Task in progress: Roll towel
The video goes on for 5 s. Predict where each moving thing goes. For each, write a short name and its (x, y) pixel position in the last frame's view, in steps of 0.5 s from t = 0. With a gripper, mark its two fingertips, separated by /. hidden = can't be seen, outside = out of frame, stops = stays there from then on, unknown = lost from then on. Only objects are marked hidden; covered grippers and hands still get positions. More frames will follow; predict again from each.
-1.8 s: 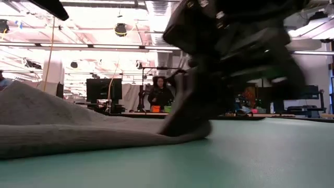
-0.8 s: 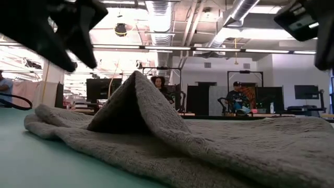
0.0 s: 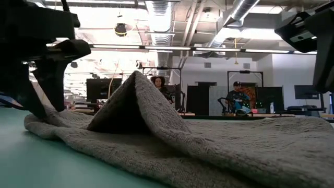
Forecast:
grey towel: (190, 140) (190, 140) (186, 138) (173, 133) (162, 132) (154, 130) (161, 144) (165, 152) stops
robot's left gripper: (62, 111)/(48, 117) (57, 117)/(56, 117) (62, 88)/(62, 88) (50, 59)/(50, 59) (31, 53)/(31, 53) outside outside outside outside outside outside
robot's right gripper: outside/(327, 100) outside/(327, 98) outside/(326, 95) (330, 45)/(308, 52) (300, 154)/(281, 150) outside outside outside outside outside outside

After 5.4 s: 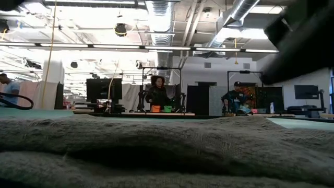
grey towel: (165, 152) (165, 152) (172, 149) (169, 144) (168, 144) (168, 144) (167, 145) (164, 145) stops
robot's left gripper: outside outside outside (74, 75)/(74, 75) (65, 65)/(65, 65) (75, 53)/(74, 53) (94, 115)/(91, 115) (2, 141)/(2, 141) (56, 91)/(48, 94) outside outside
robot's right gripper: (278, 93)/(266, 95) (248, 77)/(239, 79) (221, 101)/(219, 100) (187, 107)/(189, 106) (186, 86)/(187, 84) (232, 91)/(228, 89) (302, 85)/(293, 83) (260, 83)/(256, 81) (259, 84)/(252, 82) (297, 125)/(246, 102) (288, 158)/(231, 126)

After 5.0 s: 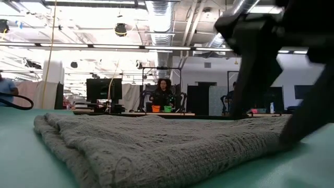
grey towel: (164, 145) (151, 136) (137, 120) (132, 116) (125, 113) (126, 115) (125, 117) (117, 111) (108, 94) (110, 84) (119, 66)
robot's left gripper: outside outside (100, 32)/(75, 35) (121, 60)/(106, 68) (109, 82)/(97, 91) (89, 107)/(77, 115) (86, 115)/(84, 117) (65, 112)/(65, 112) (68, 52)/(68, 52) (72, 50)/(72, 50) outside
robot's right gripper: (288, 158)/(231, 126) (213, 152)/(211, 149) (164, 125)/(164, 124) (154, 118)/(155, 117) (148, 113)/(149, 112) (148, 112)/(148, 112) (147, 111)/(147, 109) (164, 129)/(162, 115) (172, 136)/(170, 120) (180, 115)/(180, 113) outside

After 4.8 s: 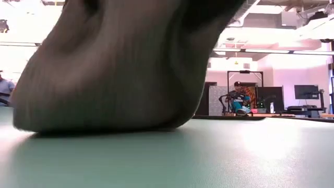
grey towel: (117, 68) (123, 64) (138, 84) (153, 105) (162, 117) (164, 115) (165, 113) (163, 117) (161, 118) (160, 117) (159, 114)
robot's left gripper: (96, 8)/(96, 8) outside outside outside (115, 12)/(115, 12) (114, 75)/(114, 75) (111, 97)/(111, 97) (111, 98)/(111, 99) (118, 96)/(118, 96) (119, 91)/(119, 91) (119, 88)/(119, 88)
robot's right gripper: (182, 31)/(182, 31) outside outside outside (200, 66)/(200, 65) (176, 92)/(175, 91) (168, 95)/(168, 94) (168, 90)/(167, 89) (150, 87)/(146, 83) (147, 99)/(143, 94) (152, 110)/(150, 107)

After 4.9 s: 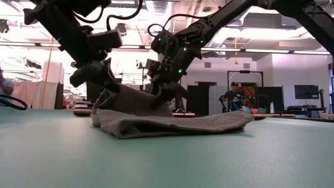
grey towel: (160, 117) (156, 103) (158, 63) (176, 65) (170, 89) (169, 101) (171, 111) (174, 119) (180, 124) (183, 127) (183, 127)
robot's left gripper: (119, 89)/(119, 89) (128, 54)/(128, 54) outside outside outside outside (127, 52)/(127, 52) (118, 93)/(118, 94) (127, 76)/(127, 77) (122, 81)/(121, 81) (109, 84)/(108, 84)
robot's right gripper: (150, 109)/(146, 104) (152, 69)/(152, 69) outside outside outside outside (185, 73)/(185, 73) (171, 94)/(172, 91) (168, 70)/(166, 75) (126, 68)/(131, 69) (111, 127)/(125, 113)

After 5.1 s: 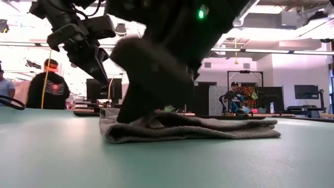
grey towel: (183, 127) (183, 127) (178, 126) (157, 122) (144, 120) (143, 120) (140, 115) (130, 100) (129, 106) (132, 119) (135, 133)
robot's left gripper: (107, 83)/(107, 83) (108, 82)/(107, 82) (108, 82)/(107, 82) (108, 82)/(107, 82) (63, 2)/(63, 2) outside outside (7, 145)/(7, 145) outside outside (55, 40)/(55, 40)
robot's right gripper: (115, 125)/(129, 111) (138, 137)/(150, 122) (143, 129)/(144, 128) (82, 53)/(84, 53) (97, 71)/(99, 71) (97, 71)/(98, 71) (79, 56)/(82, 56) outside/(30, 4) (36, 29)/(42, 32) outside (18, 53)/(49, 60)

